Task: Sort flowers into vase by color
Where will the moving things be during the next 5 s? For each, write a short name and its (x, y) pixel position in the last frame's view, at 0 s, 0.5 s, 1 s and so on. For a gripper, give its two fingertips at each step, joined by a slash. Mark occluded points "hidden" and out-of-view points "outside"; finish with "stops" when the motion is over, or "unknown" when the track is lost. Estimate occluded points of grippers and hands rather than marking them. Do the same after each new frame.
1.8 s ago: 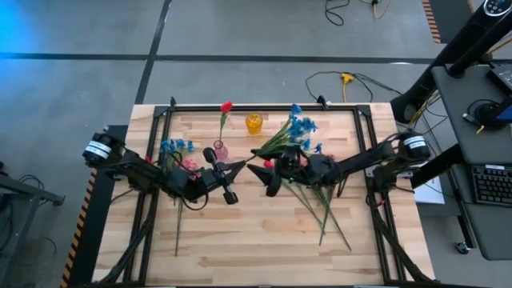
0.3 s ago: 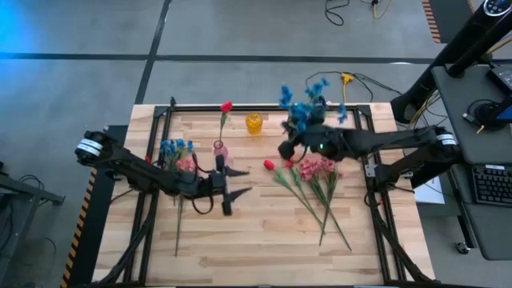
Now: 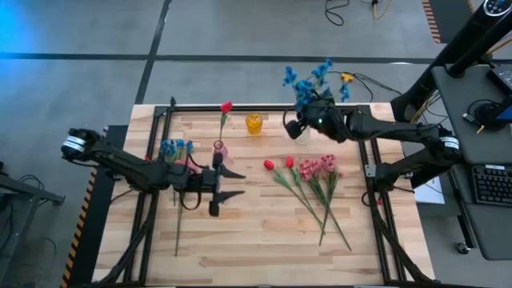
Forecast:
blue flower bunch: (314, 91) (326, 90) (322, 92) (322, 95) (315, 97) (305, 101) (314, 106) stops
robot's left gripper: (245, 178)/(245, 190) (228, 159)/(230, 171) (225, 151)/(229, 162) (225, 151)/(229, 162) (225, 152)/(229, 162) (226, 152)/(229, 163) (224, 150)/(228, 160) (225, 158)/(229, 168) (219, 173)/(223, 181) (200, 179)/(207, 185) (185, 190)/(193, 196)
robot's right gripper: (294, 107)/(295, 106) (308, 104)/(308, 104) (304, 106)/(304, 106) (304, 110)/(305, 110) (303, 111)/(305, 109) (303, 114)/(309, 110) (309, 121)/(316, 116) (315, 131)/(322, 125) (320, 143)/(327, 137) (317, 152)/(324, 145) (316, 156)/(321, 149)

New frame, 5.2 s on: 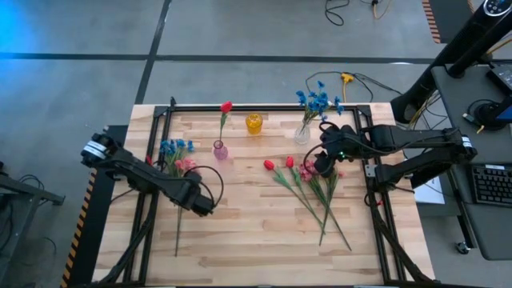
pink flower bunch: (183, 192) (183, 192) (184, 192) (190, 192) (205, 195) (225, 203) (238, 207) (246, 209) (250, 198) (252, 193) (252, 190)
robot's left gripper: (181, 191)/(188, 196) (177, 191)/(184, 196) (178, 193)/(184, 196) (182, 195)/(182, 195) (203, 193)/(203, 193) (219, 195)/(219, 195) (241, 214)/(241, 214) (248, 205)/(248, 205) (250, 194)/(250, 194) (251, 190)/(251, 190) (252, 188)/(252, 188)
robot's right gripper: (315, 156)/(321, 148) (313, 155)/(319, 147) (313, 155)/(319, 147) (313, 155)/(319, 147) (308, 163)/(312, 154) (290, 178)/(292, 168) (288, 184)/(289, 173) (278, 197)/(278, 185) (265, 201)/(265, 189) (255, 196)/(256, 184) (252, 199)/(254, 181)

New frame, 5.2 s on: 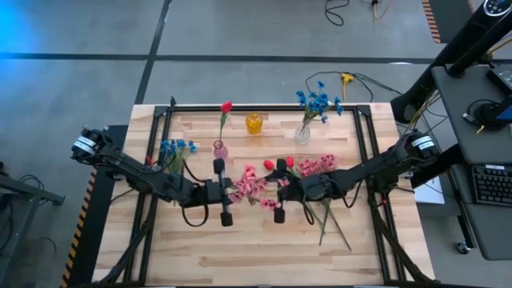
pink flower bunch: (252, 189) (250, 186) (251, 187) (249, 180) (250, 154) (257, 99) (249, 81) (249, 73) (249, 72) (248, 74) (241, 81)
robot's left gripper: (254, 186)/(254, 186) (254, 185)/(254, 185) (254, 185)/(254, 186) (253, 184)/(254, 188) (241, 171)/(245, 186) (220, 155)/(225, 168) (212, 145)/(219, 158) stops
robot's right gripper: (252, 197)/(253, 182) (252, 193)/(253, 183) (252, 187)/(252, 184) (252, 186)/(252, 186) (252, 168)/(252, 168) (256, 121)/(256, 121) (250, 103)/(250, 103) (251, 93)/(251, 93) (251, 94)/(251, 94) stops

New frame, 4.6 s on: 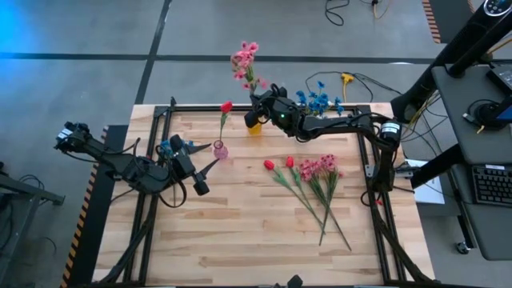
pink flower bunch: (248, 74) (239, 83) (230, 92) stops
red tulip: (286, 184) (286, 184) (286, 184) (286, 184) (286, 184) (286, 184) (286, 184) (284, 183) (282, 182) (280, 181) (272, 177)
robot's left gripper: (212, 145)/(219, 158) (212, 145)/(219, 158) (212, 145)/(219, 158) (212, 146)/(219, 158) (223, 158)/(228, 171) (224, 171)/(226, 185) (223, 171)/(226, 185) (224, 170)/(226, 184) (226, 168)/(229, 181) (227, 170)/(230, 183) (230, 187)/(232, 200)
robot's right gripper: (250, 96)/(251, 96) (250, 98)/(252, 96) (251, 103)/(255, 100) (256, 118)/(259, 115) (268, 148)/(270, 143) (278, 176)/(280, 168) (278, 186)/(281, 178) (279, 186)/(282, 180) (279, 182)/(280, 181) (276, 180)/(276, 179) (261, 175)/(261, 175)

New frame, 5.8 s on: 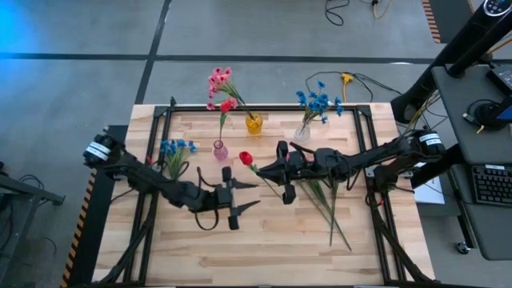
red tulip: (258, 172) (259, 174) (259, 174) (260, 175) (248, 175) (224, 162) (205, 139) (203, 131) (208, 130) stops
robot's left gripper: (258, 186)/(260, 200) (264, 181)/(267, 193) (271, 184)/(272, 189) (271, 184)/(271, 185) (262, 181)/(262, 181) (231, 158)/(231, 158) (209, 141)/(209, 141) (209, 133)/(209, 133) (212, 132)/(212, 132) (214, 135)/(214, 135) (216, 136)/(216, 136)
robot's right gripper: (257, 172)/(257, 172) (258, 174)/(258, 173) (258, 173)/(258, 173) (258, 174)/(258, 173) (266, 177)/(264, 167) (267, 174)/(266, 165) stops

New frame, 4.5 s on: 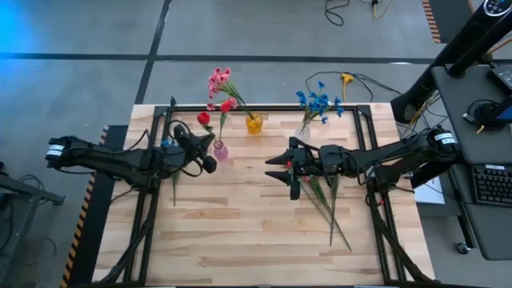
red tulip: (210, 130) (211, 131) (212, 135) (212, 139) (210, 140) stops
robot's left gripper: (214, 135)/(214, 135) (216, 136)/(216, 136) (215, 136)/(216, 136) (212, 135)/(217, 140) (207, 131)/(216, 139) (206, 143)/(214, 153) (194, 163)/(202, 171) (191, 171)/(199, 179) (190, 167)/(198, 176) (190, 160)/(198, 170) (191, 157)/(199, 167)
robot's right gripper: (266, 172)/(266, 163) (266, 172)/(266, 163) (266, 172)/(266, 163) (266, 173)/(266, 163) (266, 173)/(266, 163) (271, 171)/(271, 161) (280, 165)/(280, 155) (285, 173)/(287, 166) (308, 185)/(314, 179) (316, 193)/(322, 186) (311, 197)/(320, 187)

